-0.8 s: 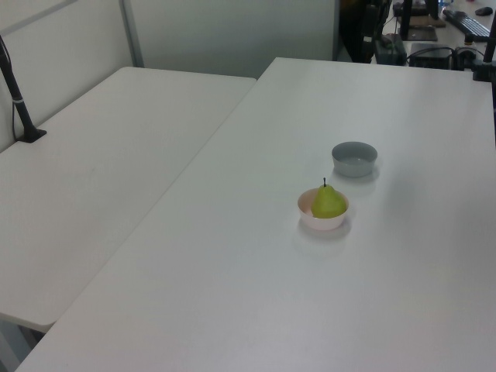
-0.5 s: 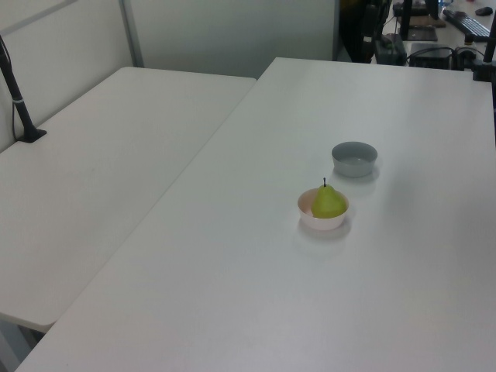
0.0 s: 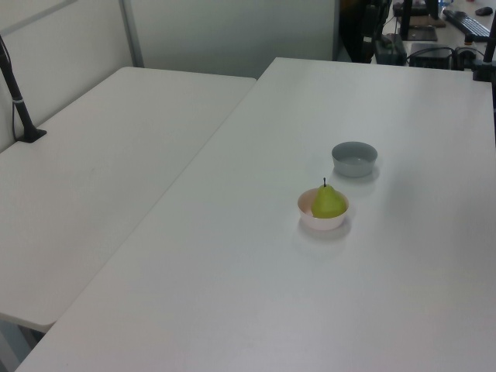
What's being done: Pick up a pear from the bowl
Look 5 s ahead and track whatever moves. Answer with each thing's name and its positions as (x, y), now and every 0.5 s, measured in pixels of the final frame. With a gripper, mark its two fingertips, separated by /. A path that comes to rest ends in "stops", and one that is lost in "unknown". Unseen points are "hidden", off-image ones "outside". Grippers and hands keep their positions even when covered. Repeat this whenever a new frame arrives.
green pear: (329, 203) (329, 203) (329, 203) (329, 203) (329, 203) (329, 203) (329, 203) (328, 203) (327, 201) (329, 174) (351, 121)
gripper: (375, 41)/(366, 53) (374, 43)/(365, 55) (362, 54)/(358, 68) (353, 79)/(354, 94) (339, 132)/(343, 150) (331, 164)/(336, 184) (329, 183)/(334, 203) (326, 193)/(330, 210) (326, 196)/(329, 210) (322, 171)/(324, 185) (348, 107)/(352, 119)

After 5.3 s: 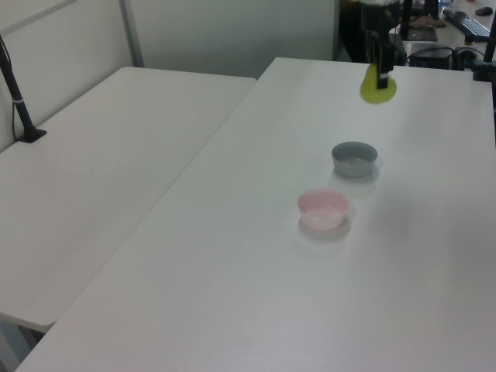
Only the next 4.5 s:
green pear: (378, 85) (402, 74) (396, 101) (392, 111) (391, 115) stops
gripper: (374, 80)/(381, 89) (399, 69)/(406, 76) (395, 96)/(399, 104) (393, 105)/(393, 114) (393, 111)/(391, 120) (397, 103)/(392, 116) (394, 67)/(389, 79) (399, 28)/(391, 37) (384, 32)/(378, 42) (377, 36)/(370, 46)

